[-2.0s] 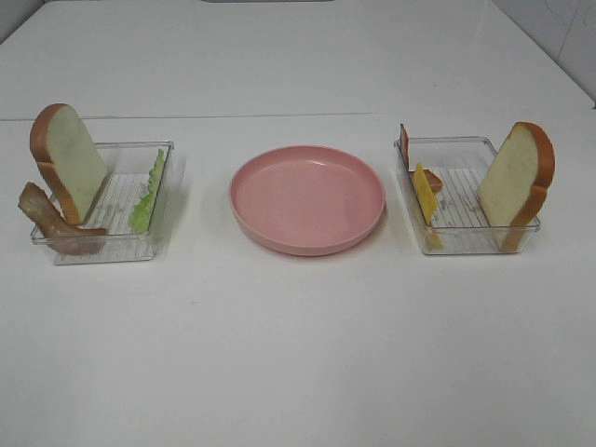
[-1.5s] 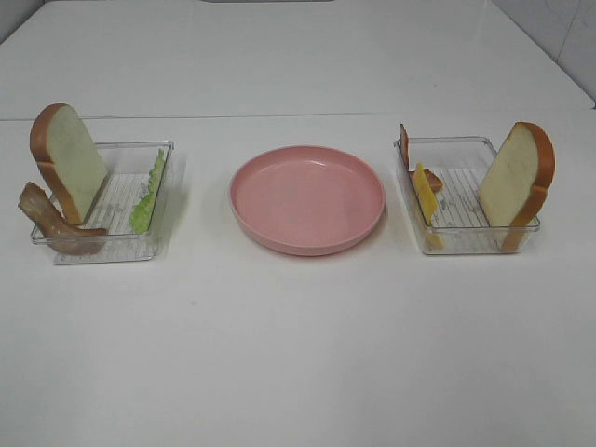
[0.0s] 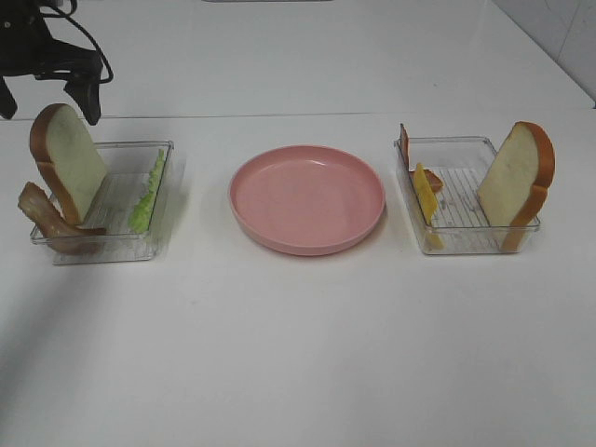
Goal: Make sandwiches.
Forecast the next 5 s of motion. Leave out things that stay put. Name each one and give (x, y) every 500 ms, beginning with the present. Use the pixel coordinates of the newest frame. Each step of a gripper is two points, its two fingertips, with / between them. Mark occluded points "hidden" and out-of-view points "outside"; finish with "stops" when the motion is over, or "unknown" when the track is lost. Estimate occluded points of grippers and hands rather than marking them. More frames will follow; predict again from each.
white bread slice: (69, 164) (70, 164) (70, 164) (72, 131) (78, 54) (146, 39) (286, 113) (329, 164) (331, 177) (328, 189) (313, 193)
left gripper: (9, 118)/(94, 125) (33, 151)/(91, 159) (48, 148)/(73, 159) (48, 147)/(73, 157) outside outside (269, 103)/(289, 103) (315, 154)/(334, 153) (315, 168)/(333, 167) (309, 180)/(327, 180) (258, 192)/(333, 182)

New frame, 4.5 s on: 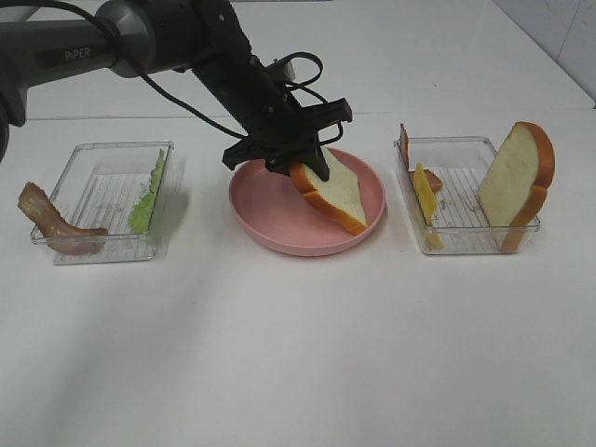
white bread slice: (328, 189) (313, 193) (308, 202) stops
green lettuce leaf: (148, 193) (148, 193) (148, 193) (148, 193) (148, 193) (148, 193) (148, 193) (148, 193) (151, 188) (215, 151) (293, 126)
left gripper: (309, 180)/(327, 180) (258, 192)/(333, 182) (242, 139)/(321, 131) (171, 119)/(258, 119) (116, 122)/(206, 128) (111, 155)/(195, 162) (124, 174)/(190, 181) (145, 176)/(177, 180) (159, 170)/(166, 173) (215, 133)/(222, 134) (288, 110)/(295, 109)

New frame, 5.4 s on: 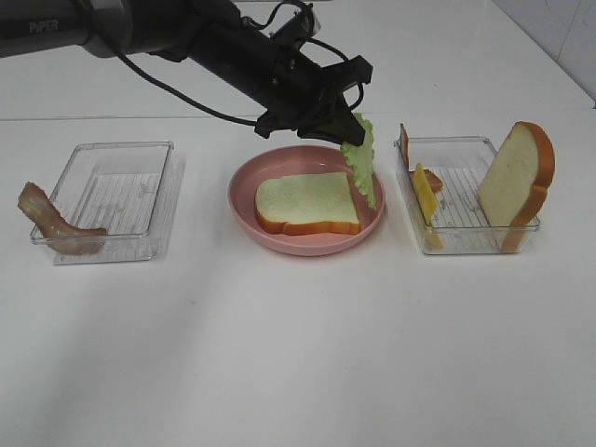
green lettuce leaf: (359, 158) (344, 170) (328, 181) (320, 187) (318, 190) stops
brown bacon strip: (56, 224) (56, 224) (56, 224) (56, 224) (56, 224) (56, 224) (56, 224) (56, 224) (57, 225) (61, 226) (67, 212)
left gripper: (356, 145)/(362, 142) (333, 157)/(339, 154) (310, 168)/(316, 166) (246, 156)/(273, 156) (154, 129)/(216, 131) (73, 116)/(163, 120) (37, 162)/(126, 164) (9, 202)/(97, 202) (20, 213)/(92, 212) (39, 211)/(75, 212) (54, 195)/(68, 197)

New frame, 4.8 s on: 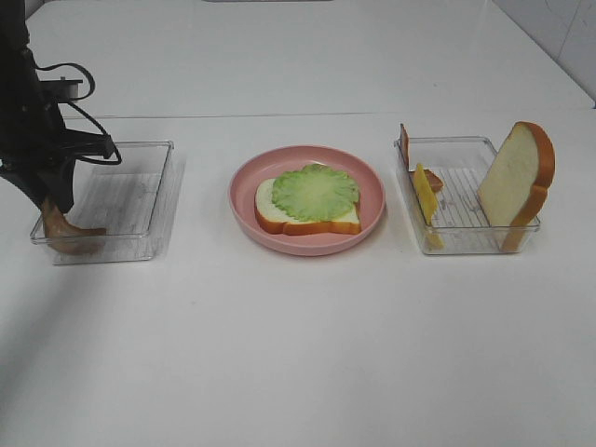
brown bacon strip: (63, 226) (72, 190) (81, 154) (231, 96) (315, 143) (357, 171) (330, 196) (310, 196) (305, 193) stops
left gripper: (50, 210)/(65, 212) (59, 172)/(72, 174) (67, 133)/(78, 136) (220, 81)/(228, 79) (312, 133)/(319, 130) (354, 161)/(361, 158) (298, 188)/(305, 187) (279, 187)/(287, 188) (256, 164)/(288, 171) (176, 116)/(246, 132) (50, 73)/(115, 82)

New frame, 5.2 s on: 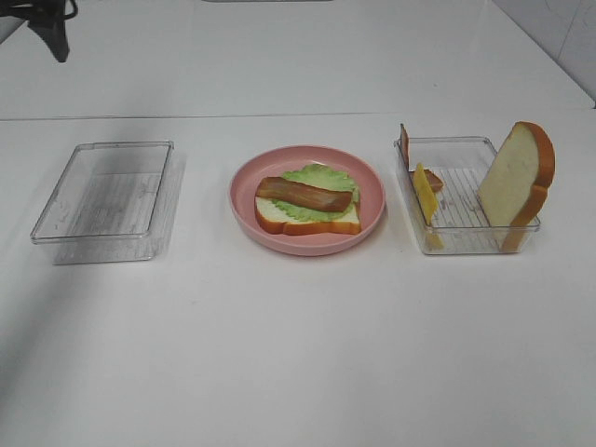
left gripper: (0, 56)/(62, 62) (0, 82)/(30, 87) outside outside outside outside outside outside outside outside outside
right gripper: outside outside outside outside outside outside outside outside (578, 118)/(594, 132) (502, 55)/(580, 70) (426, 78)/(497, 91)

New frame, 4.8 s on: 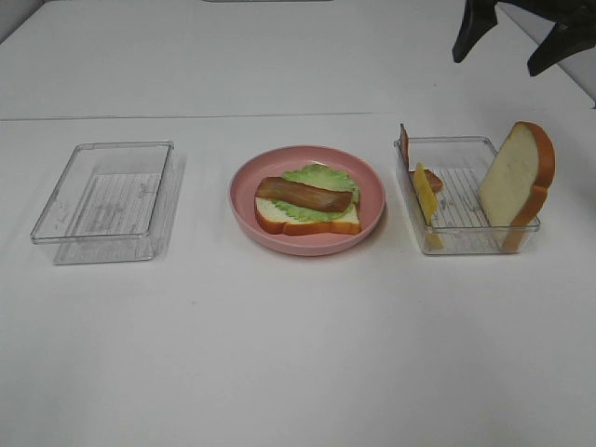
reddish bacon strip: (414, 163) (414, 163) (414, 163) (414, 163) (414, 163) (415, 164) (410, 141) (373, 121) (282, 131) (251, 173) (275, 187)
right gripper: (456, 62)/(532, 75) (382, 102)/(446, 115) (373, 138)/(436, 151) (380, 144)/(426, 153) (385, 145)/(421, 153) (397, 147)/(407, 150) (405, 121)/(410, 124) (374, 97)/(379, 100) (282, 103)/(287, 107) (250, 147)/(256, 150) (287, 163)/(292, 166)

